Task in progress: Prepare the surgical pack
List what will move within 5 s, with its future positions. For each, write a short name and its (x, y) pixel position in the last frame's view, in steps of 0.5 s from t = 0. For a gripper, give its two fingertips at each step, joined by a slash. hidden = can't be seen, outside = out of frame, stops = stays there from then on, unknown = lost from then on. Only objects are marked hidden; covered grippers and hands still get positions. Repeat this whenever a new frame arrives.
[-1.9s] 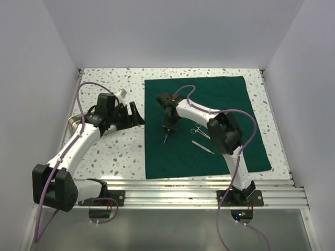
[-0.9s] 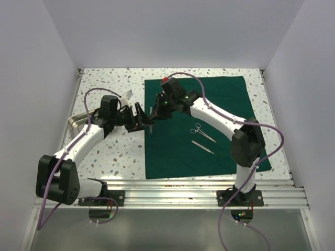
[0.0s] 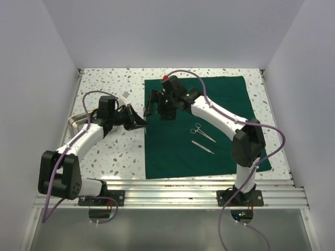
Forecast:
metal tweezers: (145, 121) (103, 123) (99, 125) (98, 125) hidden hidden hidden hidden hidden hidden hidden
robot's left gripper: (148, 124)/(148, 124) (109, 117)/(109, 117) (95, 128)/(96, 122) (92, 127)/(99, 113) (103, 128)/(117, 119) (107, 130)/(122, 123) (107, 134)/(122, 127) stops
robot's right gripper: (145, 115)/(160, 118) (172, 108)/(190, 109) (177, 118)/(194, 117) (187, 120)/(204, 118) (197, 141)/(204, 140) (198, 147)/(205, 145) (204, 150)/(210, 148) (208, 152)/(213, 150) (209, 152)/(212, 151) stops

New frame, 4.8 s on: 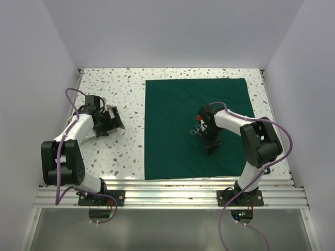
metal scalpel handle: (208, 146) (208, 143) (208, 143) (208, 143) (208, 144) (208, 141) (196, 133) (175, 129) (165, 129) (160, 129) (133, 115)
robot's left gripper: (109, 134)/(124, 127) (109, 134)/(124, 127) (109, 134)/(124, 127) (110, 134)/(124, 127) (110, 134)/(125, 128) (110, 135)/(125, 128) (122, 131)/(133, 123) (146, 124)/(150, 117) (158, 125)/(161, 120) (165, 125)/(165, 125) (129, 108)/(129, 108)
robot's right gripper: (209, 154)/(210, 154) (210, 151)/(210, 151) (209, 151)/(210, 151) (209, 151)/(210, 151) (208, 152)/(210, 151) (210, 151)/(211, 151) (203, 142)/(204, 142) (171, 138)/(172, 137) (168, 138)/(169, 137) (167, 137)/(168, 137) (170, 127)/(180, 126)

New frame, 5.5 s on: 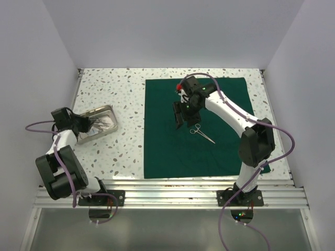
ring-handled forceps: (202, 133) (202, 133) (202, 133) (202, 134) (202, 134) (202, 134) (204, 130) (196, 126) (170, 123) (165, 127) (164, 129)
robot's left gripper: (95, 119)/(95, 119) (93, 127)/(93, 122) (93, 128)/(95, 115) (113, 125)/(121, 115) (116, 127)/(124, 119) (116, 128)/(125, 120) (117, 128)/(126, 120) (120, 129)/(129, 121) (143, 122)/(150, 115) (151, 124)/(155, 118) (158, 122)/(158, 122)
robot's right gripper: (177, 128)/(188, 126) (182, 128)/(192, 127) (195, 127)/(206, 125) (200, 136)/(208, 134) (203, 138)/(209, 137) (207, 141)/(212, 140) (209, 140)/(210, 140) (206, 135)/(207, 134) (174, 130)/(175, 129) (168, 135)/(169, 135) (169, 136)/(170, 136)

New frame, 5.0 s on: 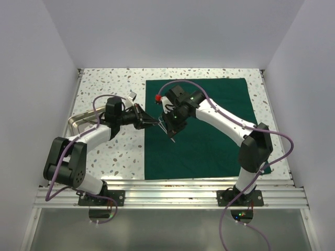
metal tweezers: (98, 125) (98, 125) (98, 125) (98, 125) (100, 129) (98, 130) hidden hidden (98, 138) (119, 119) hidden
metal scalpel handle: (97, 124) (97, 124) (97, 124) (97, 124) (99, 129) (98, 130) hidden hidden (98, 137) (120, 118) hidden
ring-handled forceps: (165, 129) (129, 116) (102, 119) (92, 125) (96, 132) (98, 135) (98, 135) (99, 136) (97, 144) (122, 123) (152, 128)
steel instrument tray: (93, 124) (93, 124) (93, 124) (93, 124) (96, 130) (97, 131) (97, 131) (97, 132) (98, 137) (127, 118) (159, 124)
robot's left gripper: (158, 122)/(158, 122) (127, 110)/(127, 110) (84, 117)/(84, 117) (86, 130)/(87, 119) (93, 142)/(96, 129) (95, 118)/(103, 110) (112, 127)/(124, 126) (111, 135)/(118, 136) (113, 134)/(113, 134) (137, 114)/(138, 114) (183, 129)/(183, 129)
robot's right gripper: (169, 136)/(170, 136) (175, 127)/(185, 125) (174, 134)/(185, 132) (173, 137)/(184, 136) (173, 140)/(185, 138) (176, 144)/(187, 142) (175, 144)/(186, 143) (177, 147)/(189, 146) (178, 146)/(190, 145) (185, 137)/(197, 138) (208, 128)/(218, 134)

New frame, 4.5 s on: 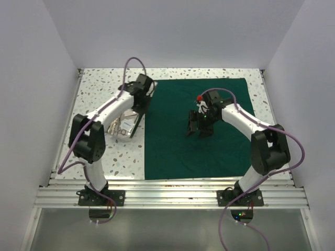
metal tweezers: (120, 118) hidden (160, 122) (160, 122) (160, 122) (153, 125) (137, 132) (136, 135) (136, 133) (142, 127) (162, 119)
metal scalpel handle: (120, 118) hidden (162, 121) (162, 121) (162, 121) (155, 124) (139, 131) (137, 134) (137, 133) (143, 127) (163, 120)
ring-handled forceps: (122, 122) (152, 129) (160, 130) (160, 130) (160, 130) (153, 131) (139, 138) (136, 140) (137, 139) (142, 133) (159, 124)
steel instrument tray: (127, 117) (159, 124) (168, 125) (167, 125) (167, 125) (161, 127) (145, 133) (143, 136) (143, 134) (148, 129) (167, 125)
green surgical drape: (202, 129) (202, 129) (202, 129) (202, 129) (202, 129) (195, 127) (176, 126) stops
robot's left gripper: (142, 114)/(142, 114) (183, 130)/(183, 130) (176, 122)/(185, 130) (157, 91)/(158, 91) (158, 106)/(158, 106) (141, 112)/(141, 112) (121, 124)/(121, 124) (116, 125)/(124, 121) (117, 125)/(124, 122) stops
robot's right gripper: (187, 136)/(198, 138) (209, 129)/(220, 135) (209, 135)/(220, 141) (207, 137)/(209, 138) (201, 138)/(201, 138) (194, 133)/(194, 133) (181, 124)/(188, 124) (154, 132)/(165, 132) (160, 138)/(163, 138) (160, 133)/(160, 133) (174, 134)/(174, 134)

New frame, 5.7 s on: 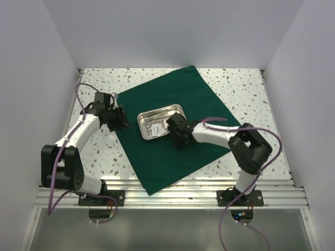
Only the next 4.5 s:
metal tweezers: (158, 117) (158, 117) (158, 117) (161, 117) (167, 117) (168, 116) (170, 115) (170, 115) hidden (170, 115)
metal scalpel handle: (159, 117) (159, 117) (159, 117) (162, 118) (168, 118) (169, 117) (171, 116) (171, 116) hidden (171, 116)
ring-handled forceps: (155, 121) (155, 121) (155, 121) (158, 120) (164, 118) (164, 117) stops
robot's left gripper: (123, 129)/(130, 126) (130, 130)/(130, 130) (134, 126)/(135, 126) (142, 119)/(142, 119) (148, 113)/(149, 113) (147, 112)/(149, 111) (140, 113)/(146, 112) (131, 111)/(138, 109) (93, 115)/(101, 110) (84, 125)/(93, 118)
robot's right gripper: (169, 131)/(172, 140) (184, 106)/(198, 117) (193, 112)/(194, 112) (188, 124)/(189, 124) (190, 129)/(191, 129) (189, 129)/(190, 129) (192, 123)/(197, 123) (187, 125)/(200, 123) (149, 179)/(160, 168) (137, 188)/(148, 179)

